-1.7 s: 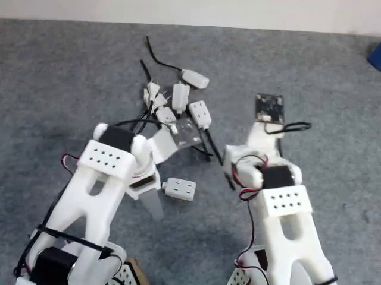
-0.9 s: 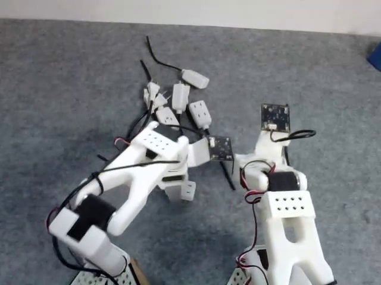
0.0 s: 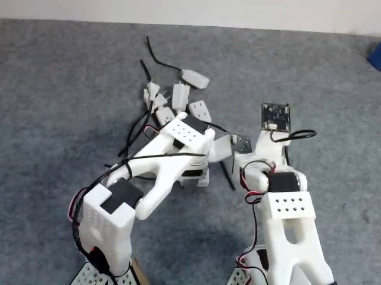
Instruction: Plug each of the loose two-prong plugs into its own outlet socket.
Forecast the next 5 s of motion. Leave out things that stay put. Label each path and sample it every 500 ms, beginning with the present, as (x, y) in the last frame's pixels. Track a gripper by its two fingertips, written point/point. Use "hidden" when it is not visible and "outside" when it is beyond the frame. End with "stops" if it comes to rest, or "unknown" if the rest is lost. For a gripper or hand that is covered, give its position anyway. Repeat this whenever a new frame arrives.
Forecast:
left gripper: (190, 191)/(193, 169) (194, 195)/(197, 168) (159, 155)/(145, 132) (114, 135)/(83, 119) (107, 141)/(69, 132) (108, 141)/(70, 133) (108, 141)/(70, 133) (126, 142)/(89, 130) (156, 150)/(118, 136) (157, 174)/(122, 156) (171, 172)/(138, 154)
right gripper: (249, 175)/(261, 175) (248, 175)/(260, 176) (234, 175)/(246, 174) (208, 176)/(220, 174) (190, 172)/(202, 172) (194, 175)/(206, 175) (196, 179)/(208, 178) (208, 160)/(220, 159) (195, 149)/(207, 151) (173, 154)/(185, 159) (175, 154)/(186, 159)

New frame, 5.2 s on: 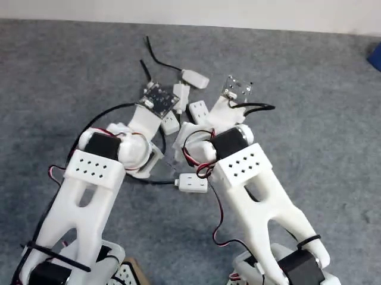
white two-prong plug with black cord: (180, 156) (178, 159) (180, 159) (183, 157) (185, 153) (180, 158) (179, 157) (181, 157) (193, 158) (191, 172) (192, 177)
left gripper: (177, 172)/(145, 153) (177, 168)/(143, 153) (176, 167)/(142, 152) (173, 164)/(138, 152) (173, 164)/(139, 154) (180, 162)/(147, 154) (179, 161)/(144, 152) (176, 161)/(141, 152) (164, 160)/(126, 152) (138, 156)/(98, 154) (138, 156)/(98, 154)
right gripper: (175, 154)/(186, 159) (173, 157)/(184, 162) (175, 158)/(186, 162) (177, 155)/(189, 159) (179, 151)/(190, 155) (174, 156)/(186, 160) (174, 155)/(185, 159) (176, 155)/(187, 159) (187, 157)/(199, 160) (185, 170)/(197, 172) (186, 176)/(198, 178)

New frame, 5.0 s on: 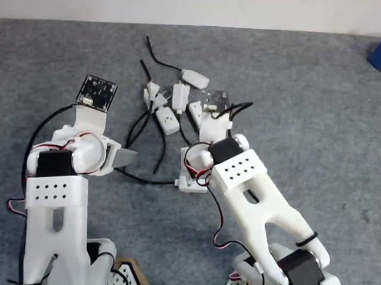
white outlet socket with black cord: (192, 183) (192, 183) (192, 183) (192, 183) (192, 183) (189, 186) (185, 192) (183, 200) (184, 205) (194, 207) (207, 210)
left gripper: (138, 156)/(98, 154) (137, 156)/(98, 154) (136, 155)/(97, 154) (135, 155)/(96, 154) (135, 154)/(95, 154) (135, 154)/(95, 154) (132, 154)/(92, 154) (127, 154)/(88, 154) stops
right gripper: (186, 176)/(198, 178) (185, 176)/(197, 178) (187, 177)/(199, 178) (189, 178)/(201, 179) (189, 180)/(201, 180) (186, 183)/(198, 183) (182, 189)/(194, 188) (179, 196)/(191, 195) (181, 202)/(191, 197) (192, 206)/(202, 200) (206, 209)/(216, 204)

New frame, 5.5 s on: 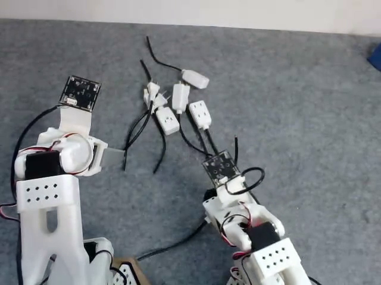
white outlet socket with black cord: (219, 213) (221, 212) (224, 213) (224, 213) (225, 212) (226, 212) (227, 213) (231, 214) (233, 214) stops
left gripper: (126, 154)/(87, 154) (126, 160)/(87, 154) (126, 162)/(87, 154) (126, 162)/(87, 154) (126, 162)/(87, 154) (126, 162)/(87, 154) (126, 162)/(87, 154) (126, 162)/(87, 154) (126, 162)/(87, 154) (126, 162)/(87, 154) (145, 178)/(112, 164)
right gripper: (219, 213)/(230, 207) (221, 212)/(232, 207) (224, 213)/(235, 207) (224, 211)/(235, 206) (227, 211)/(238, 207) (227, 212)/(238, 207) (227, 214)/(237, 207) (231, 214)/(241, 207) (232, 213)/(243, 207) (234, 211)/(246, 207) (247, 207)/(262, 204)

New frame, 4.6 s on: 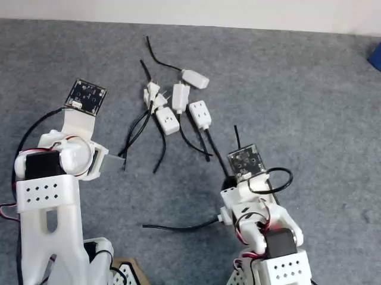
white outlet socket with black cord: (235, 214) (235, 214) (235, 214) (235, 214) (235, 214) (235, 214) (233, 202) (228, 200) stops
white two-prong plug with black cord: hidden hidden hidden (252, 202) (252, 202) (252, 202) (250, 191) (246, 196) (243, 199) stops
left gripper: (126, 162)/(87, 154) (150, 182)/(118, 166) (174, 203)/(150, 178) (193, 216)/(177, 187) (206, 219)/(197, 193) (219, 223)/(217, 198) (225, 211)/(226, 193) (203, 194)/(201, 173) (192, 190)/(188, 167) (206, 207)/(205, 181) (224, 216)/(226, 190)
right gripper: (234, 211)/(246, 207) (250, 206)/(265, 204) (266, 201)/(284, 201) (276, 195)/(296, 196) (279, 189)/(295, 187) (281, 182)/(294, 179) (281, 183)/(293, 179) (273, 186)/(286, 182) (285, 182)/(298, 181) (303, 174)/(314, 178) (297, 178)/(309, 181)

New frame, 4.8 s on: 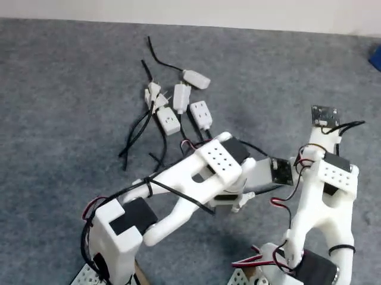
white outlet socket with black cord: (226, 198) (226, 198) (218, 196) (183, 188) (177, 195) stops
white two-prong plug with black cord: (243, 199) (244, 198) (240, 191) (207, 178) (204, 183) (203, 184) (202, 184) stops
left gripper: (224, 218)/(226, 191) (224, 212)/(227, 190) (215, 208)/(218, 187) (179, 199)/(183, 179) (174, 214)/(180, 188) (184, 199)/(188, 175) (134, 127)/(110, 111) (66, 123)/(31, 112) (54, 139)/(19, 128) stops
right gripper: (292, 176)/(304, 179) (305, 181)/(316, 186) (308, 184)/(319, 189) (295, 184)/(307, 187) (280, 186)/(292, 189) (271, 189)/(285, 190) (221, 192)/(232, 178) (204, 189)/(211, 169) (202, 197)/(207, 177) (202, 198)/(204, 178) (200, 195)/(201, 178)

